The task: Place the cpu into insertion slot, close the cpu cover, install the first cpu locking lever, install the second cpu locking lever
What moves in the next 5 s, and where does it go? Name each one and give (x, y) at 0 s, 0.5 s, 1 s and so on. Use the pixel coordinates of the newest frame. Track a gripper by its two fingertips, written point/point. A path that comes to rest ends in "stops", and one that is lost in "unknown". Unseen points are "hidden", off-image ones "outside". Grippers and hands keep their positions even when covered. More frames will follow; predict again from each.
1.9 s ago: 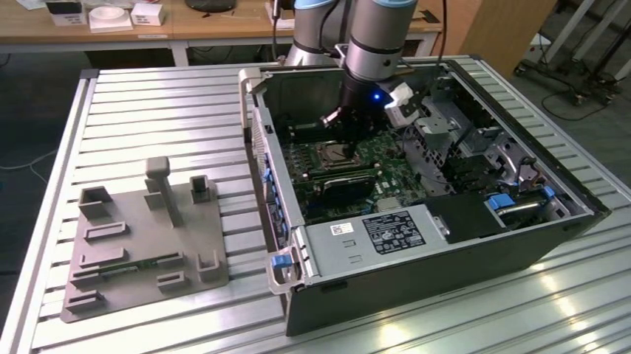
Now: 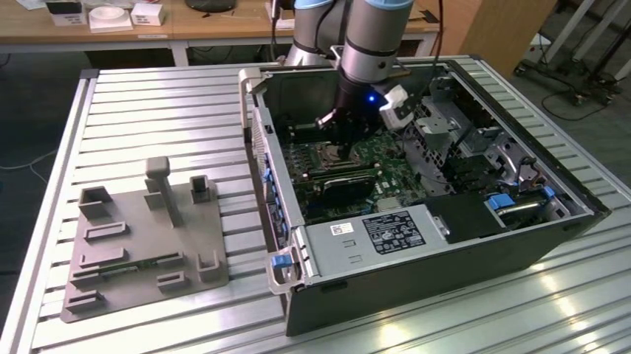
gripper: (342, 158)/(342, 158) (341, 159)/(341, 159) (340, 160)/(339, 160) (338, 161)/(338, 161) (338, 162)/(338, 162) (337, 163)/(337, 163) (335, 163)/(335, 163) (332, 164)/(332, 164) (330, 165)/(330, 165) stops

